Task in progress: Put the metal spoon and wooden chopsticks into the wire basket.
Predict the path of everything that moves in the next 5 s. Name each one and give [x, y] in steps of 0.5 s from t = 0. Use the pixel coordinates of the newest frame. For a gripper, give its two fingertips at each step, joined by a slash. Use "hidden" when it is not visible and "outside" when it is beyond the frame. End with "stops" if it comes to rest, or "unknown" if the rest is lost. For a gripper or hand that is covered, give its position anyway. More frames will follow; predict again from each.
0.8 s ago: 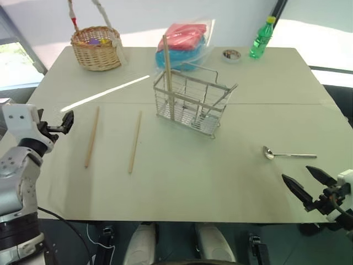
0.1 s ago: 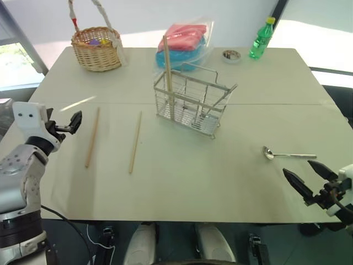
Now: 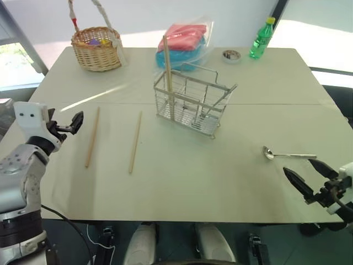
metal spoon: [288, 154] [288, 154] [284, 150] [282, 149] [282, 150] [265, 146] [230, 139] [207, 135] [206, 134] [206, 134] [209, 138]
wire basket: [192, 101] [192, 101] [185, 100] [183, 99] [183, 99] [184, 99] [186, 98] stops
left gripper: [55, 109]/[83, 112] [114, 89]/[134, 105] [144, 106]/[155, 129] [158, 114]/[165, 140] [160, 110]/[167, 137] [160, 104]/[168, 131] [158, 99]/[167, 125] [158, 97]/[166, 124] [157, 102]/[165, 129] stops
right gripper: [308, 159]/[283, 167] [311, 112]/[290, 133] [285, 129]/[279, 151] [270, 141]/[269, 154] [268, 146]/[266, 150] [262, 142]/[262, 144] [252, 133]/[252, 135] [236, 133]/[236, 138] [218, 136]/[218, 145] [212, 130]/[211, 139] [213, 137]/[212, 143]

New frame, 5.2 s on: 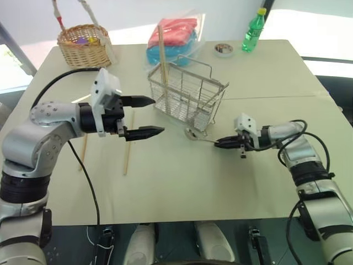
metal spoon: [211, 140] [215, 146] [223, 112] [228, 85] [221, 79] [206, 55] [191, 32] [191, 45] [194, 82] stops
left gripper: [156, 102]/[165, 129] [158, 97]/[167, 124] [158, 96]/[167, 123] [156, 93]/[166, 121] [155, 92]/[165, 119] [153, 88]/[163, 115] [150, 83]/[161, 110] [148, 82]/[160, 109] stops
right gripper: [215, 141]/[214, 145] [222, 147]/[220, 152] [229, 111]/[228, 115] [234, 82]/[234, 86] [228, 78]/[227, 81] [212, 59]/[209, 63] [196, 41]/[191, 45] [196, 57]/[189, 60] [202, 56]/[182, 68] [209, 48]/[187, 61] [226, 31]/[204, 62]

